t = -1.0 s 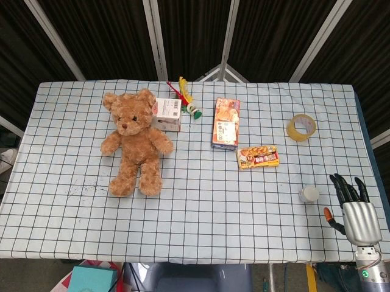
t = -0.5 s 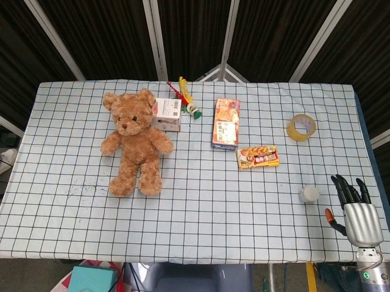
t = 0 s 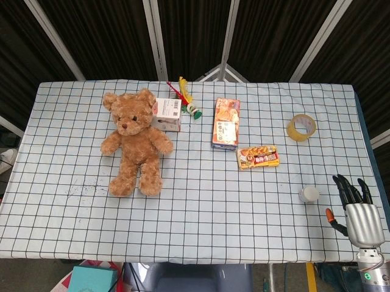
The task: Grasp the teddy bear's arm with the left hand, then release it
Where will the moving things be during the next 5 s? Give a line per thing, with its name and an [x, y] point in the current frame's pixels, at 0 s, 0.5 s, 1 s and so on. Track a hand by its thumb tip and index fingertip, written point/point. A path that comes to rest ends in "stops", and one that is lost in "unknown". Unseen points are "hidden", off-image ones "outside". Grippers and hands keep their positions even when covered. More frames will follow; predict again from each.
left robot hand: outside [28, 189]/[23, 148] [72, 173]/[65, 143] [109, 149]/[103, 130] [116, 145]/[113, 131] [113, 139]/[110, 131] [114, 142]/[112, 136] [117, 137]/[115, 130] [117, 135]/[114, 128] [114, 138]/[112, 131] [114, 138]/[111, 131]

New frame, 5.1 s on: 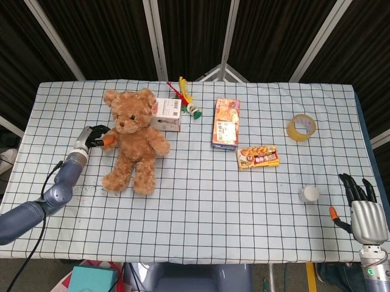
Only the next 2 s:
left robot hand: [114, 137]/[112, 130] [111, 142]/[102, 127] [80, 152]/[60, 122] [38, 161]/[10, 122] outside
right robot hand: [331, 207]/[339, 175] [331, 207]/[339, 175] [331, 207]/[339, 174] [333, 204]/[343, 172] [333, 201]/[347, 170]

